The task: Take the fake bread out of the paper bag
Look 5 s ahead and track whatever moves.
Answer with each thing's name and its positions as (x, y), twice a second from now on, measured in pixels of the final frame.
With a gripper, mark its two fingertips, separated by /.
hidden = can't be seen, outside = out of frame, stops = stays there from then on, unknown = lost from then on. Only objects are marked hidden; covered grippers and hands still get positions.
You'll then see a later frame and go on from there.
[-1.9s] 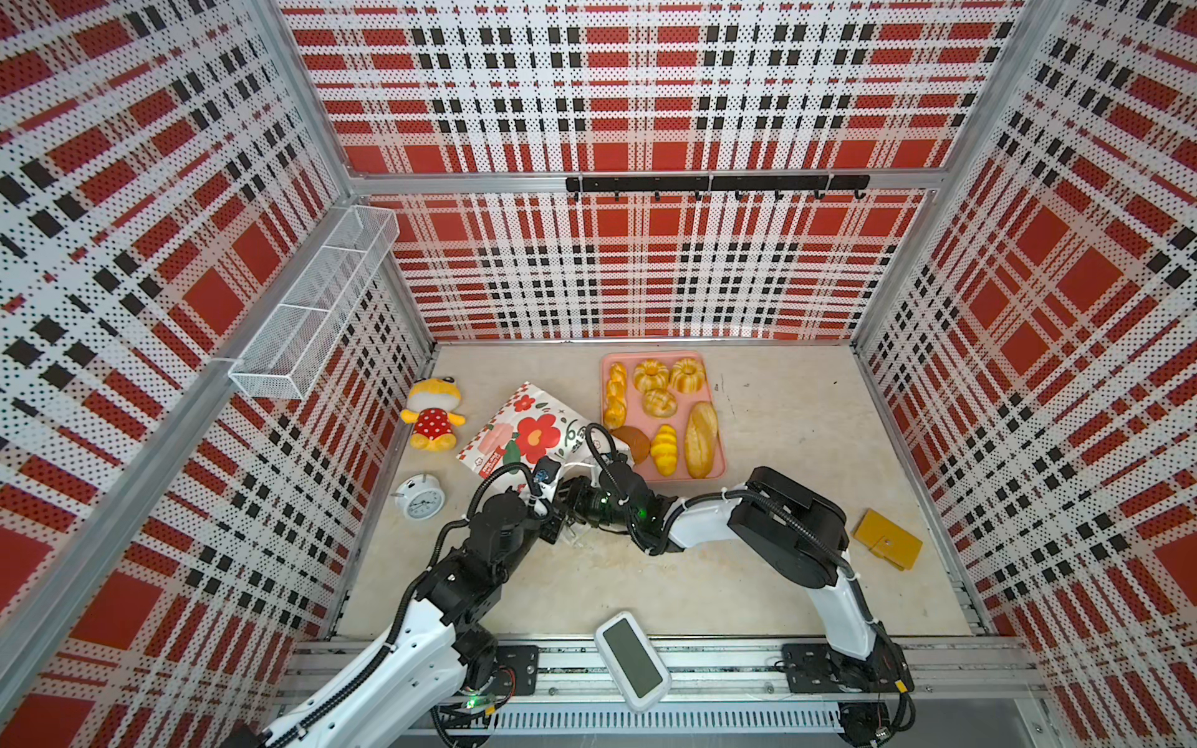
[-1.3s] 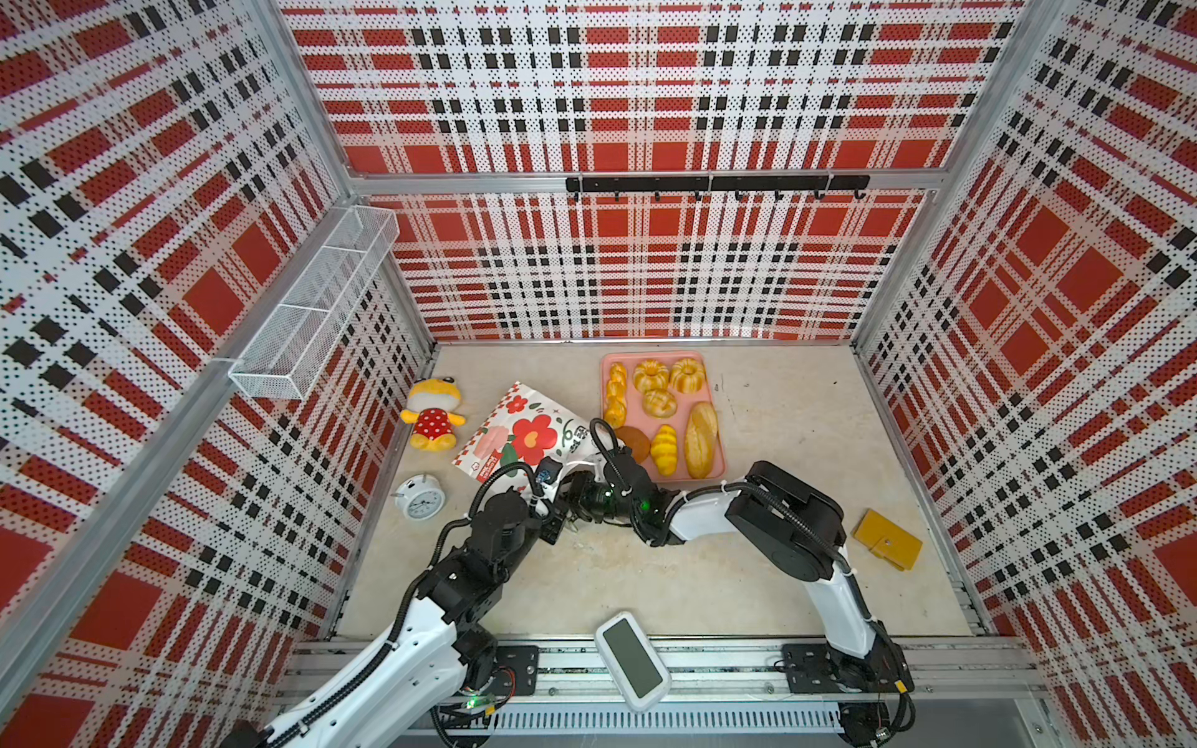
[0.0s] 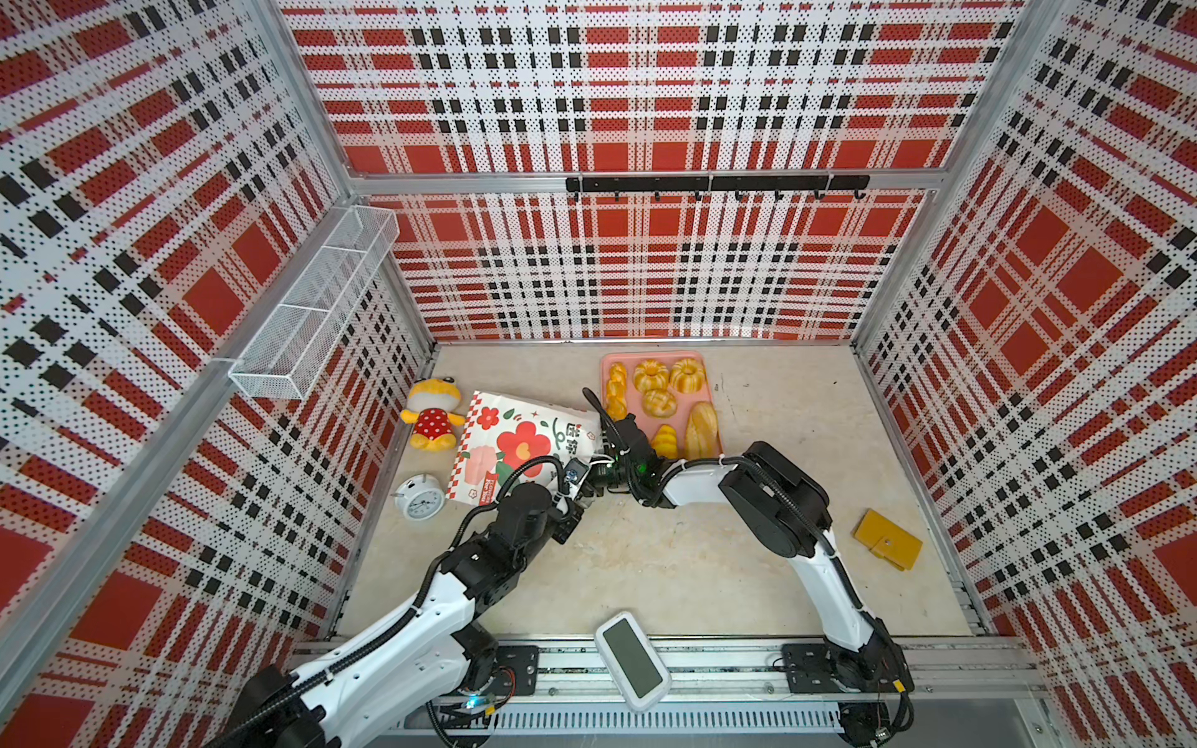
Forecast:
floral paper bag: (526, 451) (538, 452) (551, 457) (558, 461) stops
robot's right gripper: (543, 477)/(550, 483) (560, 489)/(563, 491) (587, 511)/(591, 513) (606, 518)/(610, 520) (600, 521)/(610, 521) (608, 525)/(620, 518) (609, 526)/(620, 511) (603, 519)/(613, 502) (604, 514)/(613, 497) (609, 513)/(619, 495) (604, 519)/(609, 511)

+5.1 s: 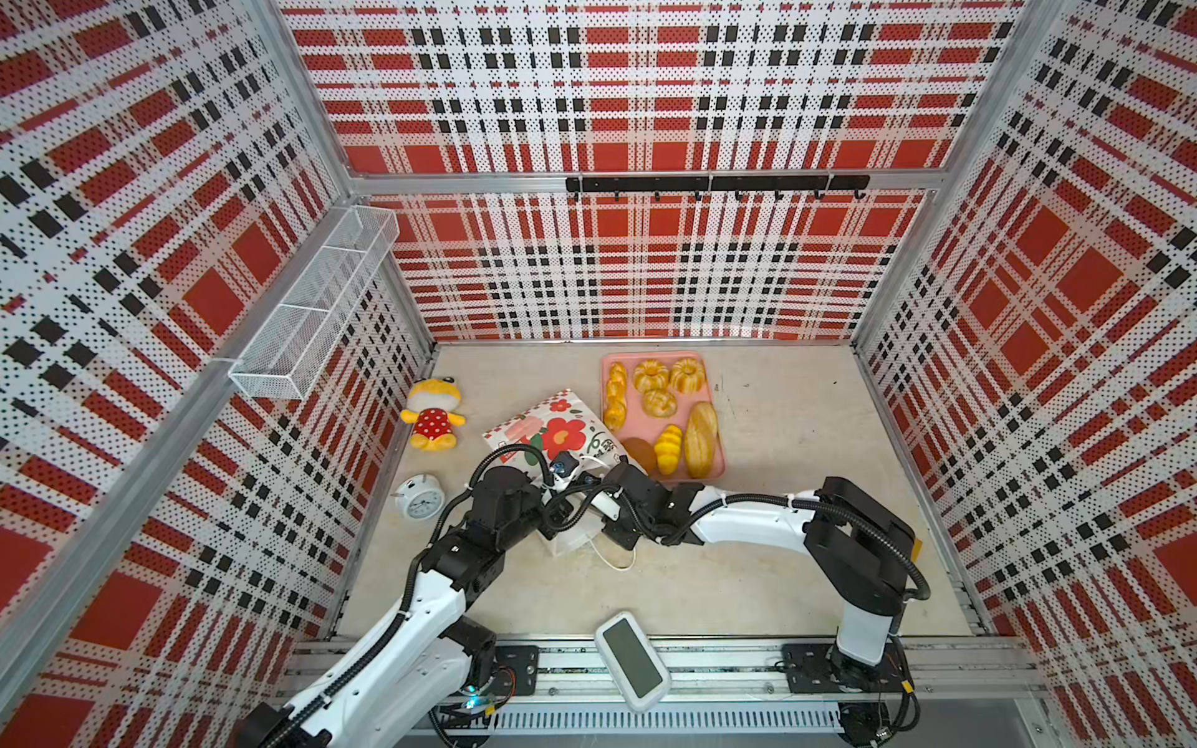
floral paper bag: (559, 466) (556, 460) (545, 451) (542, 442) (549, 424) (552, 414) (549, 415) (547, 417) (546, 415) (549, 411) (555, 407)
yellow ridged bread: hidden hidden (615, 458) (671, 431) (675, 402) (651, 397) (647, 401) (644, 405) stops
metal tongs: hidden (597, 518) (641, 503) (708, 481) (705, 450) (679, 437) (675, 437) (672, 436) (673, 437) (703, 429) (753, 414)
robot's left gripper: (575, 483)/(575, 483) (569, 475)/(570, 475) (555, 454)/(555, 454) (551, 433)/(551, 433) (532, 422)/(532, 422) (498, 413)/(498, 413) (498, 420)/(498, 420) (504, 420)/(505, 420) (506, 414)/(506, 414) (508, 414)/(508, 414) (516, 407)/(516, 407)
robot's right gripper: (605, 520)/(610, 513) (621, 544)/(626, 536) (665, 544)/(672, 537) (718, 518)/(727, 514) (710, 474)/(719, 473) (660, 450)/(668, 450) (668, 453)/(675, 452) (677, 456)/(685, 454) (675, 458)/(690, 455) (697, 431)/(711, 429) (768, 419)/(782, 418)

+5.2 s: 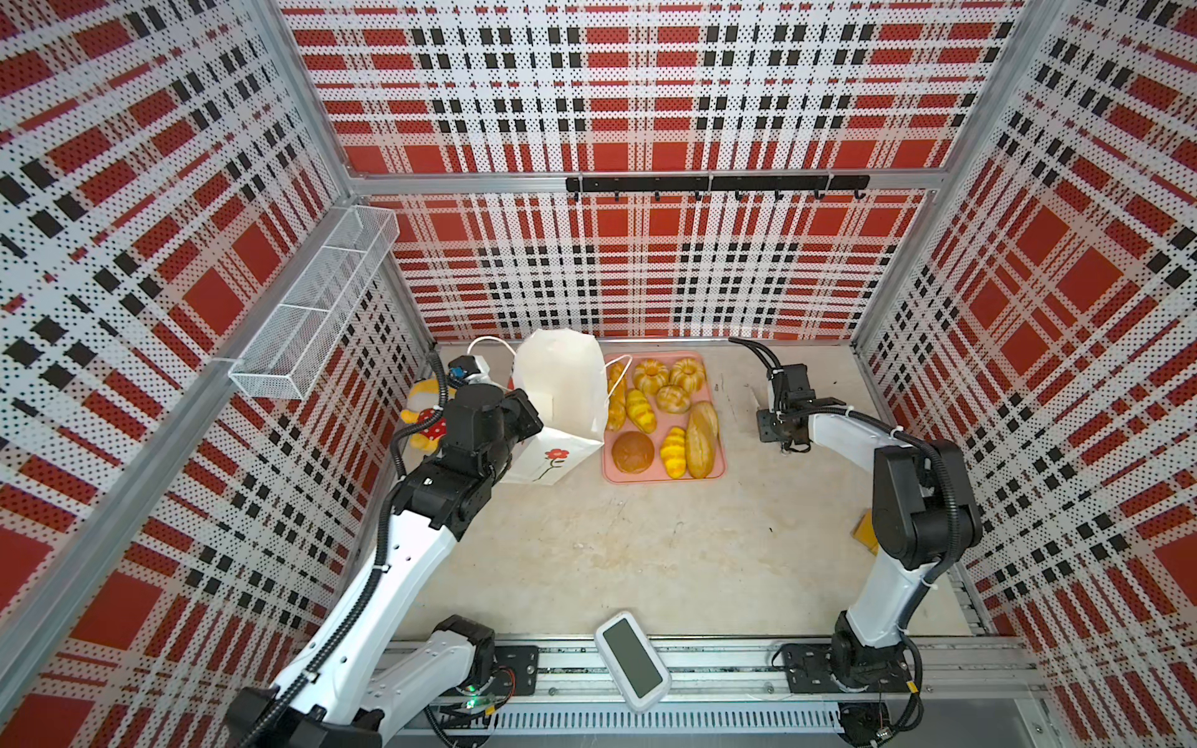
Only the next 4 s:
floral paper bag: (557, 406) (560, 390) (563, 374) (564, 361) (562, 364) stops
robot's left gripper: (522, 396)/(522, 396) (529, 370)/(529, 370) (532, 350)/(532, 350) (532, 341)/(532, 341) (520, 356)/(547, 330) (498, 350)/(534, 330) (478, 427)/(523, 421) (479, 442)/(523, 438) (493, 432)/(536, 434)
robot's right gripper: (767, 427)/(785, 425) (768, 420)/(813, 419) (778, 451)/(825, 453) (779, 451)/(825, 454) (780, 449)/(827, 452) (783, 444)/(831, 448) (788, 413)/(837, 414) (769, 446)/(813, 442) (776, 436)/(820, 435)

